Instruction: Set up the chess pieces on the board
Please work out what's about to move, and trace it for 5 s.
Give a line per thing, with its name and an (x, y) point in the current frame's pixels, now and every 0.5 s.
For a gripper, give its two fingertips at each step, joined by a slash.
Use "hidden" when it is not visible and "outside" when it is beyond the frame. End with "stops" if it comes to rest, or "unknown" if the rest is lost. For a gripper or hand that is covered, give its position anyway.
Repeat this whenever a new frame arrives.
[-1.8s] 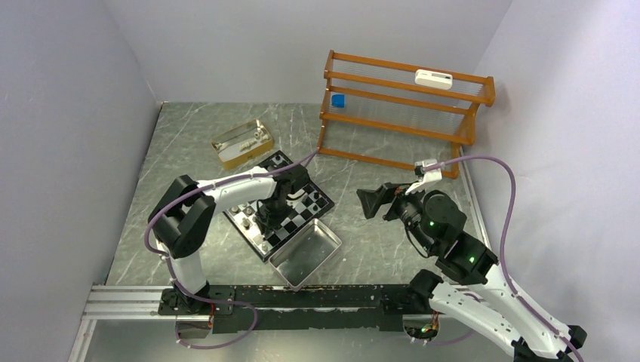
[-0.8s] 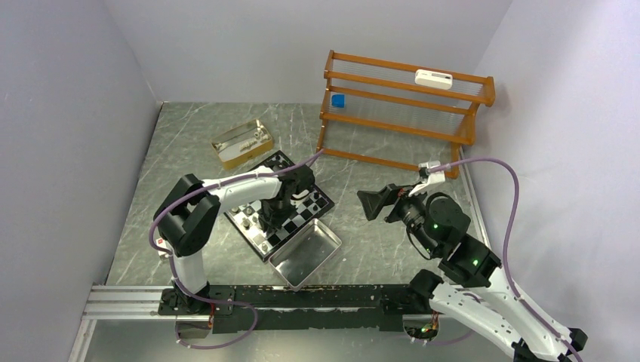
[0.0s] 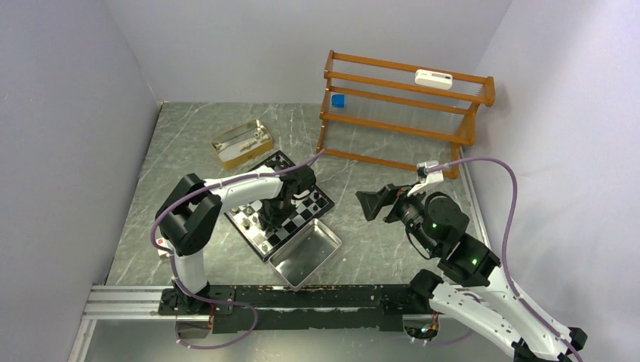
robot's left gripper: (266, 231)/(268, 233) (265, 231)/(268, 233) (271, 218)/(276, 221) (257, 149)/(278, 152) (243, 113)/(257, 114) (250, 126)/(260, 127) (251, 126)/(259, 128) (254, 128)/(260, 130) (254, 129)/(260, 131) (256, 134)/(262, 136) (258, 134)/(262, 135)
robot's right gripper: (358, 191)/(385, 186) (359, 191)/(386, 186) (359, 192)/(386, 187) (351, 195)/(379, 193) (346, 194)/(374, 190) (342, 193)/(371, 188) (341, 192)/(370, 188) (341, 190)/(369, 185) stops

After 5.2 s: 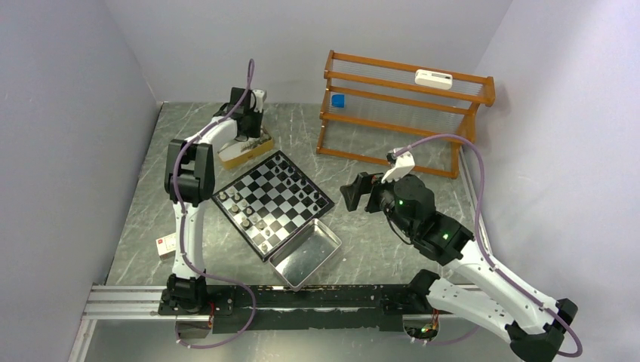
white chess piece: hidden (259, 129) (272, 145) (283, 169) (292, 189) (293, 191) (294, 193) (294, 194) (294, 194) (292, 193) (286, 190)
robot's left gripper: (258, 133)/(261, 134) (254, 124)/(258, 124) (266, 140)/(270, 140) (282, 177)/(284, 179) (287, 190)/(289, 192) (289, 194)/(291, 196) (290, 195)/(292, 198) (290, 196)/(292, 199) (290, 196)/(292, 198) (284, 191)/(291, 196) (249, 175)/(272, 183)
robot's right gripper: (342, 187)/(370, 182) (336, 187)/(364, 186) (324, 178)/(340, 178) (311, 179)/(318, 180) (299, 185)/(305, 188) (295, 188)/(300, 190) (294, 189)/(296, 190) (294, 190)/(297, 191) (294, 192)/(296, 193) (296, 192)/(296, 192) (289, 187)/(289, 187)

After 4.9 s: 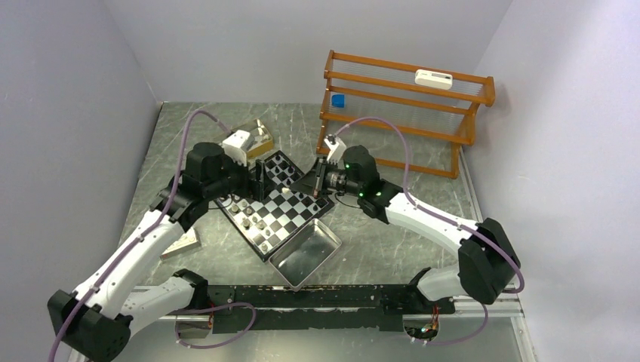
white chess piece: (286, 190) hidden hidden hidden hidden hidden hidden hidden hidden (242, 205) (242, 205)
robot's left gripper: (254, 176)/(276, 184) (197, 163)/(229, 161) (162, 145)/(195, 140) (150, 146)/(183, 143) (148, 148)/(181, 146) (147, 149)/(180, 147) (151, 150)/(184, 148) (151, 149)/(185, 149) (159, 153)/(193, 153) (201, 151)/(232, 149) (224, 151)/(243, 149)
robot's right gripper: (291, 187)/(292, 187) (263, 204)/(264, 204) (252, 223)/(253, 222) (253, 229)/(254, 228) (255, 228)/(256, 227) (252, 228)/(252, 227) (250, 230)/(252, 228) (249, 232)/(254, 227) (241, 231)/(256, 218) (264, 226)/(291, 209) (296, 224)/(323, 207)

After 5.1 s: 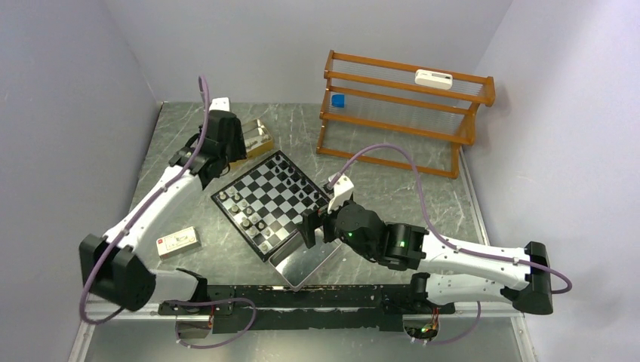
robot's left gripper: (222, 149)/(239, 147) (227, 135)/(239, 135) (225, 136)/(234, 140) (221, 144)/(226, 149) (221, 140)/(225, 144) (221, 142)/(225, 148) (222, 144)/(225, 147) (224, 145)/(227, 149) (226, 145)/(229, 149) (222, 145)/(225, 148) (220, 144)/(223, 146)
robot's right gripper: (297, 224)/(324, 208) (298, 218)/(326, 201) (299, 214)/(327, 195) (297, 211)/(326, 192) (295, 211)/(323, 191) (294, 209)/(323, 190) (295, 208)/(324, 189) stops

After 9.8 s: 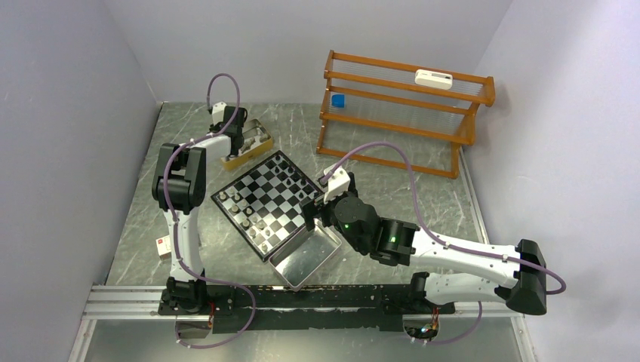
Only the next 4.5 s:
robot's left gripper: (225, 145)/(229, 143) (223, 147)/(227, 145) (223, 146)/(224, 145) (228, 147)/(229, 146) (227, 143)/(228, 143) (236, 154)/(237, 154) (262, 184)/(263, 185) (271, 209)/(272, 210) (275, 219)/(276, 220) (275, 227)/(276, 228)
robot's right gripper: (301, 203)/(330, 186) (302, 202)/(332, 186) (303, 202)/(332, 186) (303, 203)/(332, 187) (303, 206)/(331, 192) (312, 205)/(340, 193) (332, 195)/(362, 185) (347, 191)/(378, 184) stops

